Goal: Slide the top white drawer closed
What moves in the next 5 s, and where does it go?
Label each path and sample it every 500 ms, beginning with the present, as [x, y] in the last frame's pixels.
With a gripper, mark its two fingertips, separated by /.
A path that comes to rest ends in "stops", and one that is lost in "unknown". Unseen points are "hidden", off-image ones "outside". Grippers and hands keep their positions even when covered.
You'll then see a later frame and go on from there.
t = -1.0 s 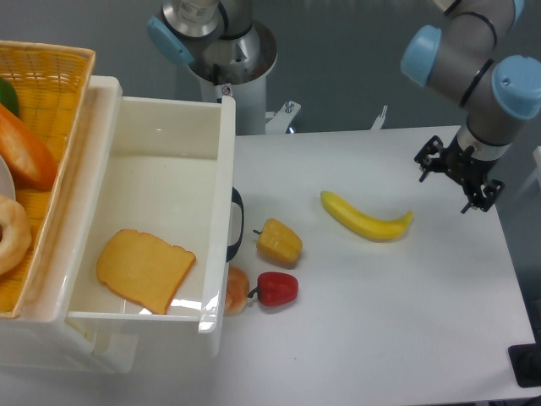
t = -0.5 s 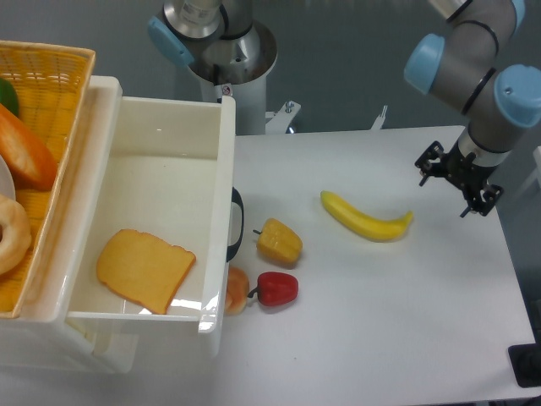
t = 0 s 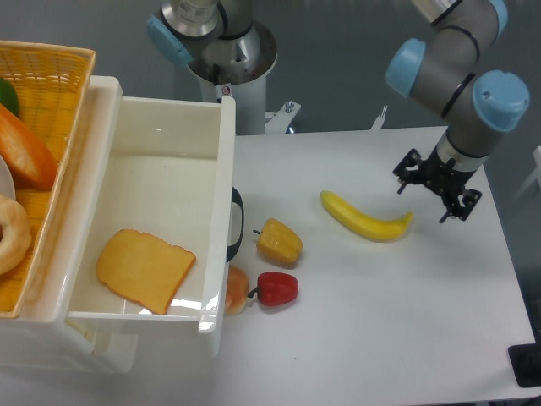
white top drawer with black handle: [159, 217] [159, 217] [159, 217] [159, 217] [159, 217] [155, 216] [152, 216] [141, 216] [122, 216] [101, 216] [80, 216]
slice of toast bread: [145, 270] [145, 270] [145, 270] [145, 270] [145, 270] [142, 269] [139, 268] [127, 267] [107, 267] [84, 267] [63, 267]
gripper: [444, 215]/[405, 189] [423, 220]/[379, 200] [361, 238]/[349, 234] [307, 233]/[307, 233] [271, 236]/[271, 236] [247, 238]/[247, 238] [242, 231]/[242, 231] [228, 231]/[228, 231] [208, 233]/[208, 233] [184, 233]/[184, 233] [159, 237]/[159, 237]

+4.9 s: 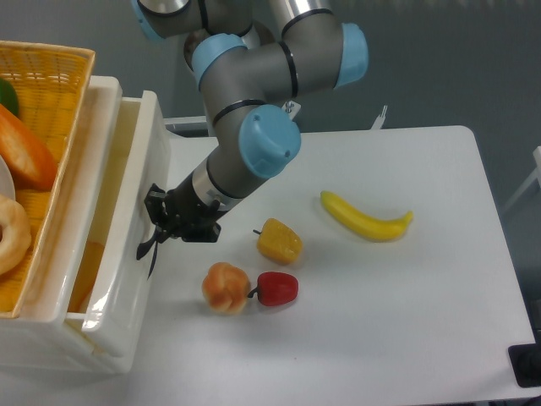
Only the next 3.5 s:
white top drawer with black handle: [81, 216] [68, 216] [59, 216] stops
gripper: [161, 237]/[161, 237] [146, 236]/[146, 236] [137, 235]/[137, 235] [163, 249]/[148, 240] [249, 247]/[215, 235] [328, 232]/[281, 223] [384, 210]/[335, 202] [423, 210]/[374, 196]

